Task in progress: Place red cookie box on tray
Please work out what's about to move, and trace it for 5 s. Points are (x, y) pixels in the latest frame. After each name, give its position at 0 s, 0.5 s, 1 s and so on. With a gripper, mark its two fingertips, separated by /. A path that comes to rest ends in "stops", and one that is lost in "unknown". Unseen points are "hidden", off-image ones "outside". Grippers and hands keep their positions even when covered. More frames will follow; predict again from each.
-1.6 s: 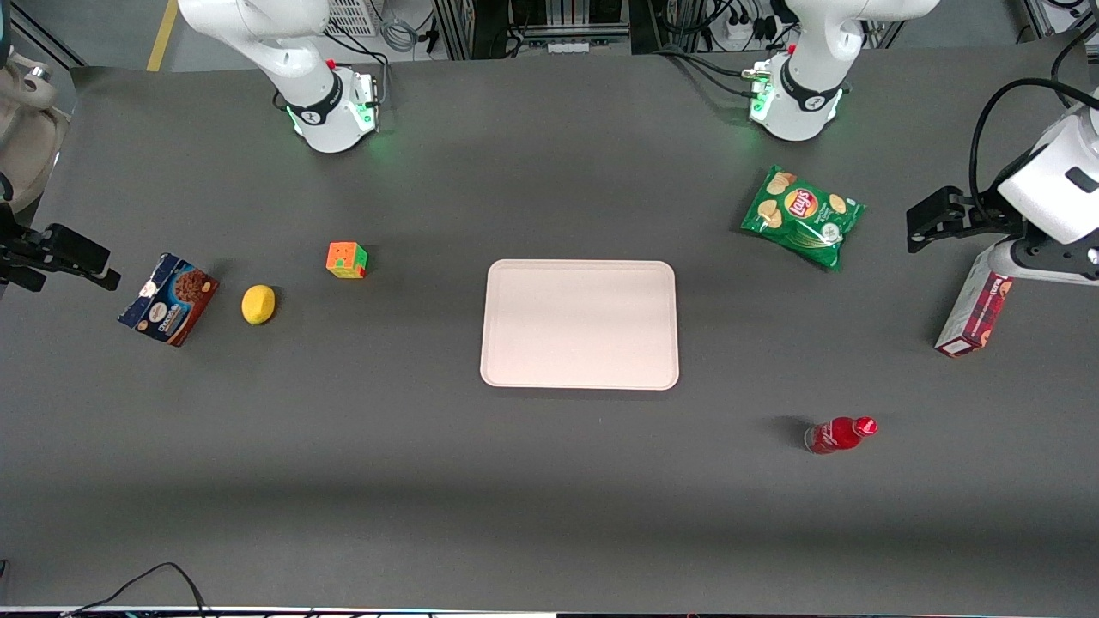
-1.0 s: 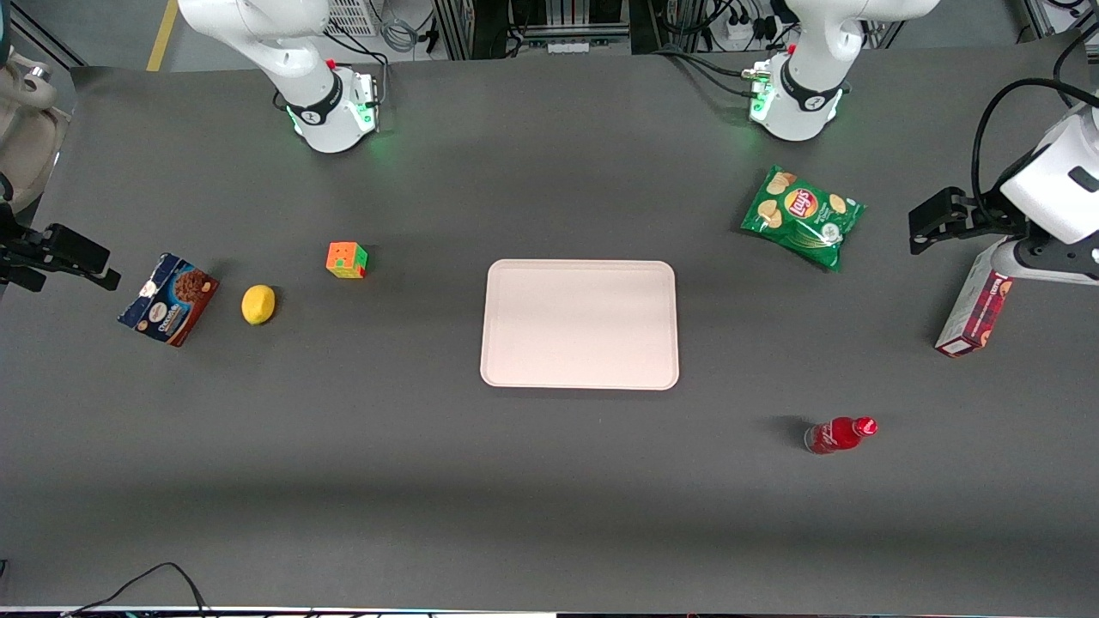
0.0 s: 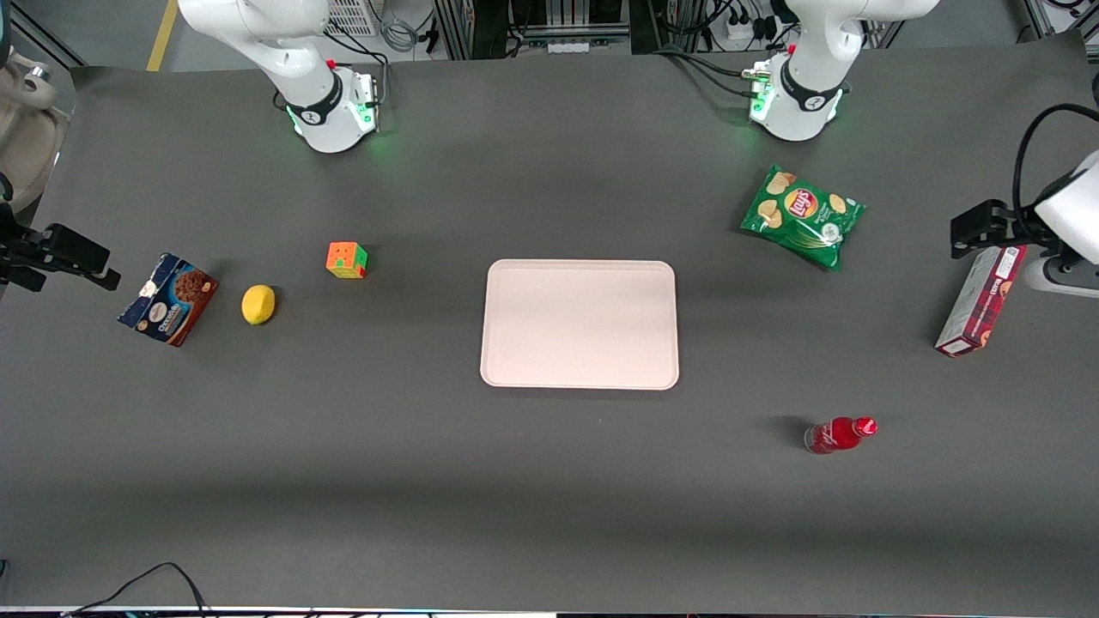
gripper: (955, 251)/(1039, 260) (970, 258)/(1046, 281) (1009, 269)/(1075, 301) (1010, 275)/(1065, 312) (1040, 247)/(1092, 280) (1003, 253)/(1052, 282) (990, 266)/(1038, 292) (976, 271)/(1022, 295) (966, 280)/(1009, 301) (971, 290)/(987, 299) (972, 296)/(989, 304)

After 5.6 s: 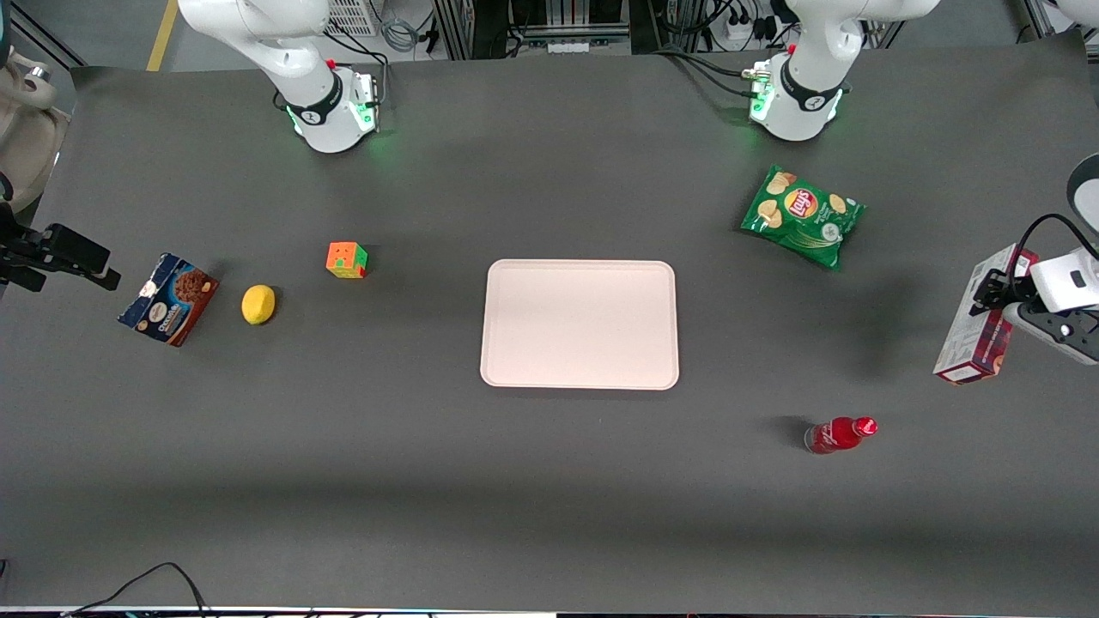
red cookie box: (986, 314) (871, 296) (756, 278) (683, 297) (651, 306) (652, 313) stops
gripper: (978, 309)/(996, 319) (897, 306)/(918, 313) (746, 276)/(767, 278) (670, 305)/(689, 306) (642, 306)/(659, 306) (642, 317)/(659, 316) (642, 321)/(659, 320) (634, 323)/(668, 321) (631, 330)/(678, 328) (746, 337)/(805, 345) (871, 289)/(939, 298)

